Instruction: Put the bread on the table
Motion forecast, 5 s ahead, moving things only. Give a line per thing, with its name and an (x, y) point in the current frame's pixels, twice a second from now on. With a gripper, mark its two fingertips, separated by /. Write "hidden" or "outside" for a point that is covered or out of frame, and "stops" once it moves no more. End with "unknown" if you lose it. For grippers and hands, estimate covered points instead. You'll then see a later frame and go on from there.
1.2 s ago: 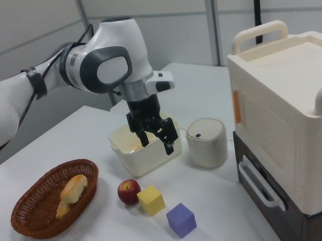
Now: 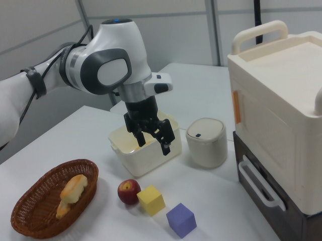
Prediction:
pale bread roll: (74, 189) (74, 189) (74, 189) (74, 189) (74, 189) (74, 189) (74, 189) (73, 188) (73, 187) (72, 186) (93, 194)
gripper: (166, 154)/(144, 146) (166, 154)/(143, 146) (164, 153)/(142, 146) (163, 155)/(140, 148) (152, 157)/(130, 150) (130, 163)/(107, 159) (102, 168)/(79, 166) (87, 180)/(63, 178) (84, 190)/(64, 188) (74, 189)/(72, 189) (71, 176)/(70, 176)

